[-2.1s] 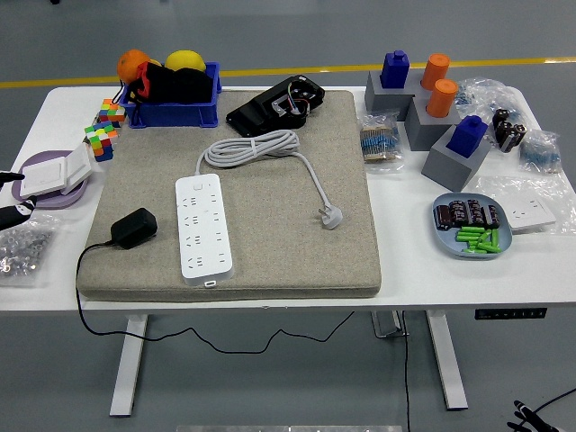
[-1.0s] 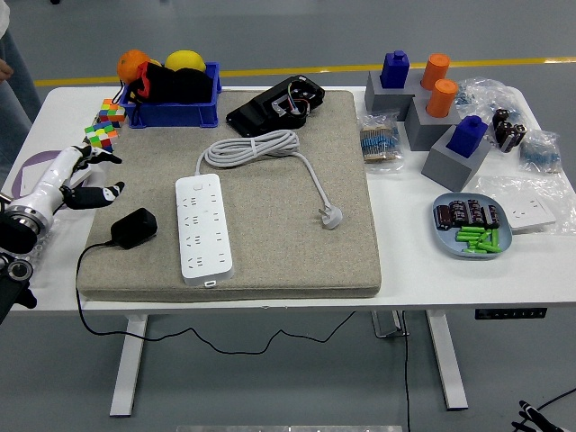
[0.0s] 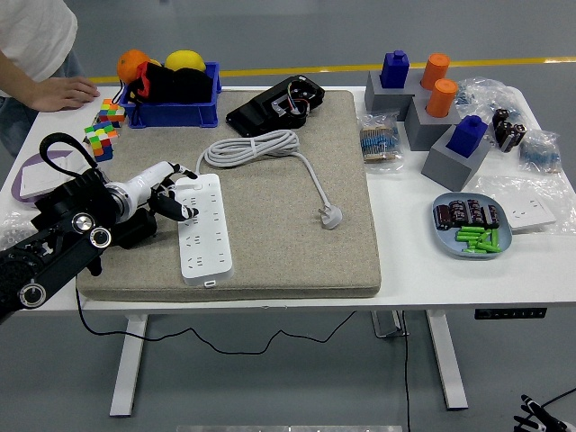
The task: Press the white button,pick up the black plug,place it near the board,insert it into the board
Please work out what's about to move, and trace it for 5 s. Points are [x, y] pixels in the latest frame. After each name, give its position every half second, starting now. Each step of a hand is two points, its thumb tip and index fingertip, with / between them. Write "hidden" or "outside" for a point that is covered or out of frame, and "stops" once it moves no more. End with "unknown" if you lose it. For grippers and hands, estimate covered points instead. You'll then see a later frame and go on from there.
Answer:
left robot hand: [197, 212]/[197, 177] [205, 211]/[201, 187] [205, 208]/[200, 187] [208, 207]/[203, 187] [206, 201]/[200, 182] [206, 198]/[202, 180] [213, 167]/[209, 145] [178, 164]/[172, 138] [142, 202]/[139, 175] [136, 229]/[139, 197] [134, 240]/[139, 210]

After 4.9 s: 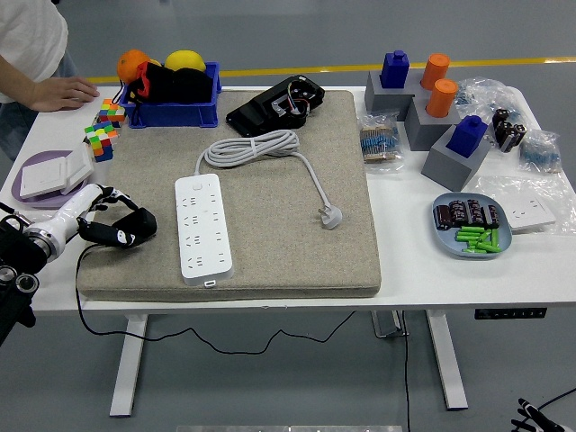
black plug adapter: [134, 229] [135, 229] [136, 228] [139, 223] [156, 210] [179, 208] [187, 209] [182, 212] [186, 216] stops
left robot hand: [134, 239]/[139, 210] [135, 240]/[140, 212] [137, 238]/[140, 211] [139, 232]/[143, 205] [154, 221]/[159, 193] [176, 220]/[184, 190] [185, 220]/[193, 191] [182, 223]/[190, 195] [188, 226]/[195, 198] [187, 228]/[193, 200] [188, 214]/[193, 185]
human hand on the left: [81, 80]/[97, 88] [81, 80]/[97, 89] [72, 61]/[84, 80] [32, 88]/[29, 94] [35, 76]/[27, 78] [93, 34]/[82, 37] [123, 17]/[112, 22] [120, 26]/[106, 32] [126, 29]/[113, 35] [127, 31]/[115, 38] [118, 30]/[110, 36]
human hand on the right: outside outside outside [222, 22]/[230, 20] [225, 54]/[237, 59] [212, 133]/[235, 150] [201, 171]/[227, 193] [202, 172]/[222, 190] [204, 172]/[215, 192] stops

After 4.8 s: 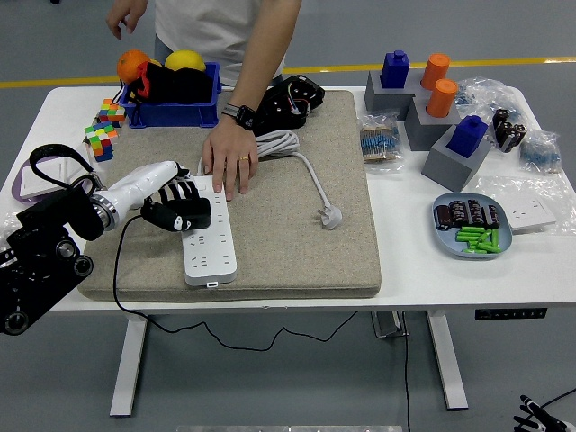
left robot hand: [190, 224]/[196, 197] [184, 200]/[189, 166] [140, 165]/[125, 134] [100, 139]/[73, 104] [73, 127]/[45, 92] [66, 121]/[41, 89] [66, 112]/[41, 81] [66, 99]/[42, 66] [71, 95]/[48, 62] [83, 112]/[64, 81] [91, 129]/[74, 100]
right robot hand: [521, 396]/[520, 407] [520, 399]/[519, 409] [516, 397]/[515, 408] [514, 390]/[512, 400] [512, 383]/[511, 393] [515, 376]/[514, 385] [519, 369]/[518, 378] [524, 364]/[523, 372] [528, 366]/[527, 374] [529, 380]/[529, 389] [526, 386]/[526, 396]
human hand on the left: [131, 31]/[120, 38] [100, 27]/[95, 33] outside outside outside outside outside outside outside outside outside
human hand on the right: [206, 172]/[217, 192] [203, 163]/[213, 188] [121, 56]/[130, 60] outside outside outside outside outside outside outside outside

